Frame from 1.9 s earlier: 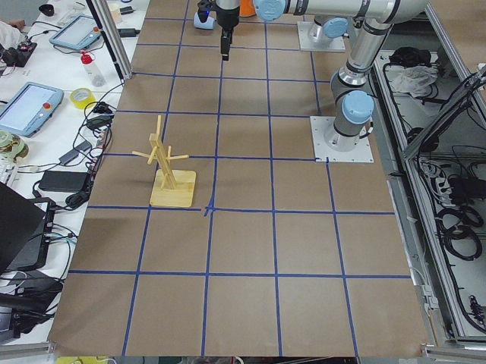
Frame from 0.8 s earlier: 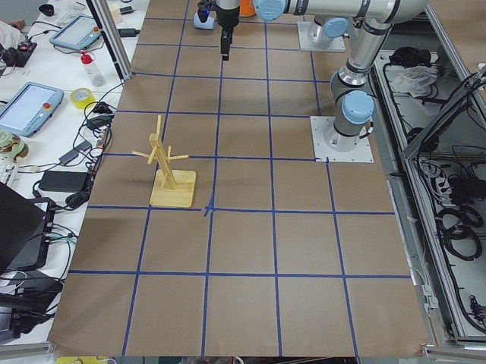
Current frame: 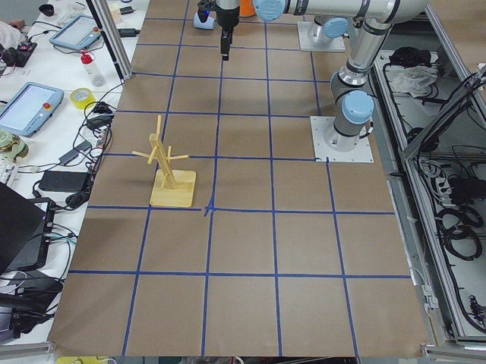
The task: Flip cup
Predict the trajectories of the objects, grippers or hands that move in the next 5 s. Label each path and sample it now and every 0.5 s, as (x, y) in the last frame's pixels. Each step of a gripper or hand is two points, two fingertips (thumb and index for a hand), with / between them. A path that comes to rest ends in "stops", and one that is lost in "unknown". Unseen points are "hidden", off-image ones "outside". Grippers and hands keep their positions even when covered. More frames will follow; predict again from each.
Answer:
light blue cup: (204, 21) (204, 21) (204, 21) (204, 21) (204, 21) (204, 21) (203, 21) (203, 20) (201, 22) (196, 31) (192, 42)
robot's right gripper: outside outside outside outside (199, 10)/(205, 1) (201, 18)/(206, 10) (200, 25)/(205, 16) (202, 26)/(206, 19) (200, 25)/(202, 17) (200, 36)/(194, 30) (201, 47)/(188, 41)

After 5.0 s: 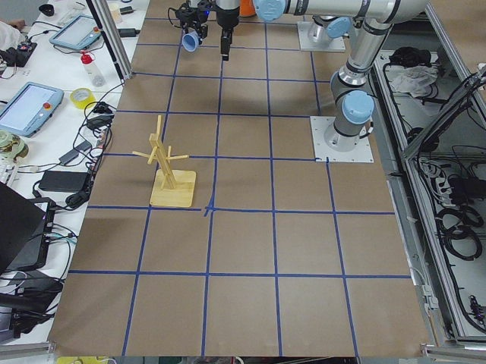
light blue cup: (191, 41) (198, 55) (204, 69) (211, 76) (216, 80) stops
robot's left gripper: (226, 61)/(229, 45) (226, 61)/(229, 45) (226, 61)/(229, 45) (226, 61)/(229, 45) (226, 61)/(229, 45) (224, 61)/(227, 46) (221, 60)/(224, 44) (214, 60)/(214, 41) (212, 72)/(208, 53) (212, 77)/(207, 58) (213, 85)/(209, 67)
robot's right gripper: (200, 45)/(188, 40) (208, 64)/(193, 62) (217, 76)/(202, 76) (220, 78)/(206, 79) (224, 74)/(206, 75) (223, 50)/(205, 50) (232, 10)/(214, 8) outside outside outside outside

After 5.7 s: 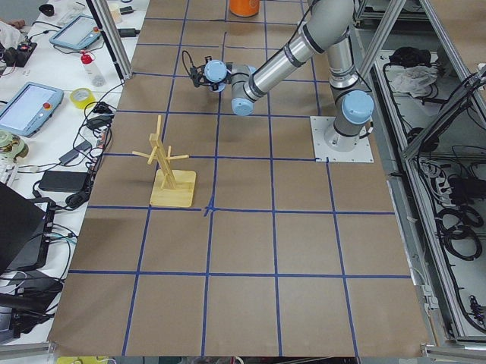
light blue cup: (216, 80) (216, 80) (215, 79) (210, 76) (205, 73) (197, 70) (193, 76) (195, 91) (187, 106) (176, 112) (173, 117)
person's hand: (22, 27)/(20, 30) (24, 25)/(24, 27) (25, 24)/(29, 25) stops
robot's left gripper: (214, 83)/(209, 65) (216, 84)/(211, 66) (216, 82)/(211, 69) (210, 76)/(209, 73) (203, 68)/(202, 66) (194, 63)/(194, 61) (190, 68)/(190, 66) (196, 85)/(196, 83) (188, 101)/(189, 100) (175, 108)/(176, 106) (173, 111)/(173, 110)

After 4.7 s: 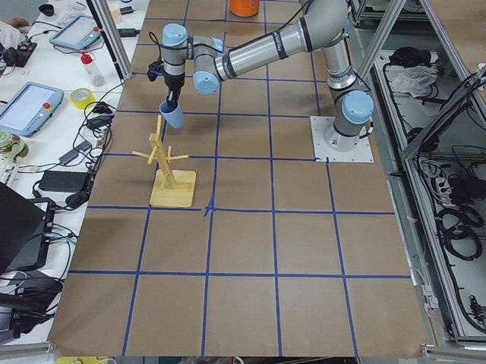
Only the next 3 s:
light blue cup: (172, 115) (174, 119) (176, 123) stops
person's hand: (24, 24)/(28, 25) (25, 29)/(30, 28) (26, 33)/(32, 31) (27, 34)/(32, 32) (28, 35)/(33, 33) (28, 32)/(33, 31) (27, 25)/(33, 24)
robot's left gripper: (174, 109)/(174, 108) (173, 113)/(174, 111) (177, 116)/(178, 114) (176, 119)/(178, 108) (184, 101)/(187, 88) (212, 71)/(215, 56) (225, 52)/(227, 37)

